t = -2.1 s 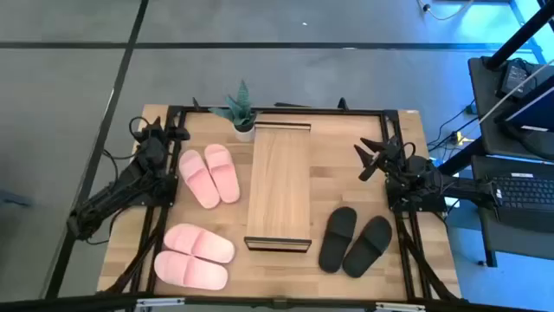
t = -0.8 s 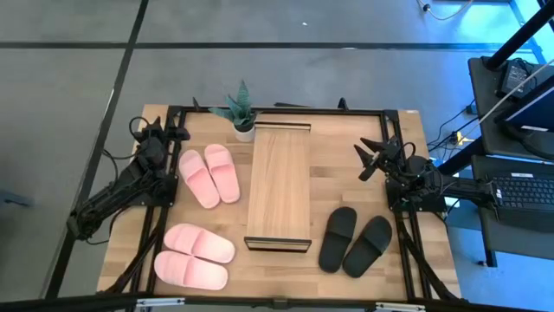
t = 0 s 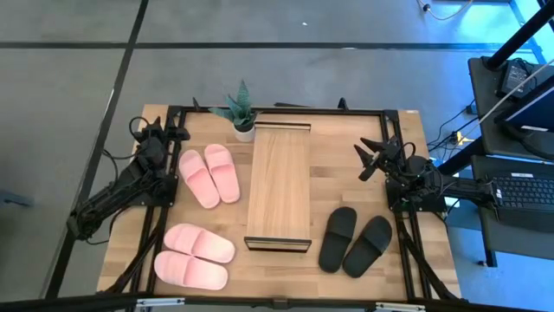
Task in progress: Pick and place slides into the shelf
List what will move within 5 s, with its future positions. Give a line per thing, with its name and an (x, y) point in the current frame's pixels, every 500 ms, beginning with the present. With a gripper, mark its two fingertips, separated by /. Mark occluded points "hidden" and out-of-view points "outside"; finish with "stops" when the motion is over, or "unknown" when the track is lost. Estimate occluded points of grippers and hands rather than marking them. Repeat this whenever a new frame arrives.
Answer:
black slide sandal: (367, 247) (367, 247) (367, 247) (367, 247) (367, 247) (367, 247) (367, 247) (366, 246) (365, 245) (355, 223) (343, 195)
robot's right gripper: (355, 145)/(361, 139) (356, 145)/(360, 139) (357, 143)/(361, 138) (352, 141)/(356, 132) (350, 186)/(351, 176) (364, 232)/(369, 224) (370, 247)/(375, 239) (375, 240)/(380, 233) (375, 238)/(378, 236) (377, 238)/(377, 237) (365, 225)/(365, 224)

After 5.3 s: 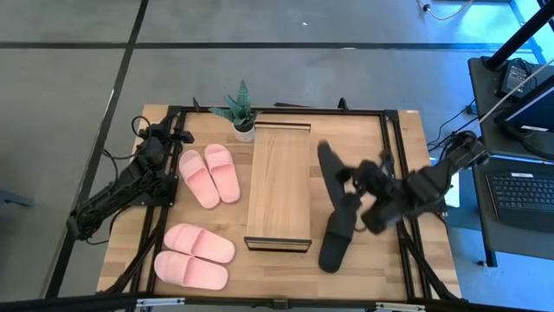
black slide sandal: (335, 176) (319, 150) (302, 124) (287, 122) (280, 130) (281, 131) stops
robot's right gripper: (346, 167)/(346, 167) (320, 125)/(320, 125) (302, 112)/(302, 112) (280, 114)/(280, 113) (277, 127)/(277, 127) stops

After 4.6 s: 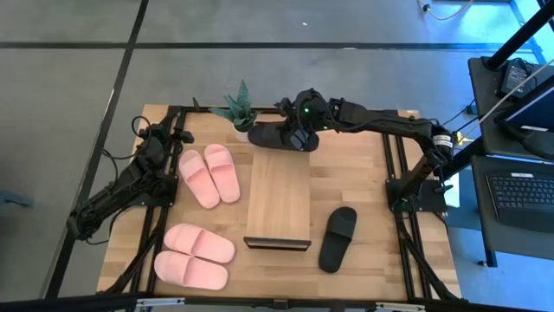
robot's right gripper: (278, 129)/(278, 128) (278, 131)/(276, 129) (278, 132)/(276, 129) (279, 131)/(274, 125) (292, 115)/(289, 106) (313, 146)/(311, 136) (320, 173)/(318, 163) (317, 213)/(317, 203) (333, 238)/(335, 228) (337, 236)/(340, 227) (346, 229)/(349, 221)

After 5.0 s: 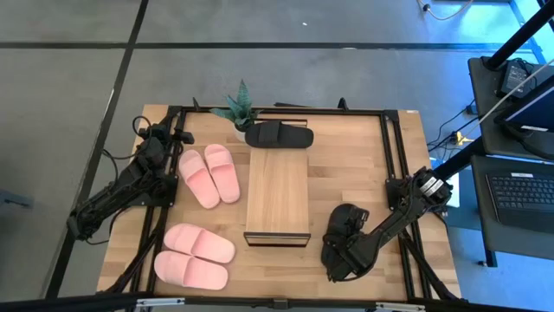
black slide sandal: (339, 237) (340, 237) (338, 237) (328, 219) (310, 161) (290, 136) (280, 138) (276, 157) stops
robot's right gripper: (346, 229)/(349, 221) (346, 227)/(348, 222) (352, 221)/(352, 221) (336, 203)/(336, 203) (316, 137)/(316, 136) (278, 106)/(278, 106) (265, 144)/(265, 144) (262, 151)/(262, 151) (261, 156)/(261, 156) stops

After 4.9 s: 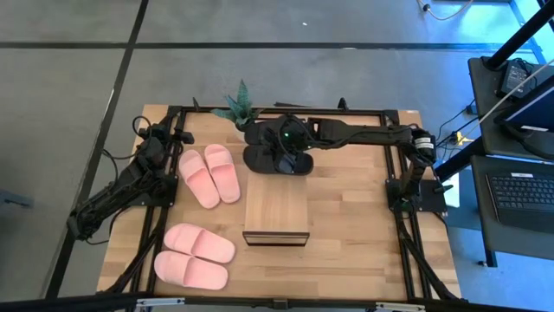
robot's right gripper: (265, 154)/(265, 154) (266, 155)/(263, 153) (264, 154)/(262, 153) (264, 154)/(261, 153) (264, 155)/(261, 154) (265, 157)/(260, 153) (267, 155)/(259, 149) (267, 155)/(260, 148) (271, 155)/(263, 148) (274, 155)/(267, 147) (280, 152)/(273, 143)

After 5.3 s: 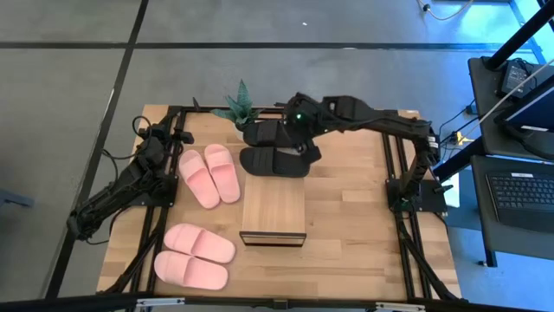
pink slide sandal: (222, 172) (222, 172) (222, 172) (222, 172) (222, 172) (222, 172) (222, 172) (222, 172) (221, 169) (218, 160) (212, 143)
robot's left gripper: (168, 116)/(180, 117) (186, 120)/(196, 124) (207, 133)/(212, 141) (208, 135)/(213, 146) (221, 156)/(224, 167) (218, 158)/(222, 169) (216, 156)/(219, 166) (218, 160)/(219, 163) (218, 161)/(218, 161) (206, 149)/(206, 149) (201, 129)/(201, 129)
robot's right gripper: (288, 145)/(284, 133) (297, 149)/(298, 137) (296, 150)/(299, 138) (304, 157)/(307, 145) (315, 155)/(317, 143) stops

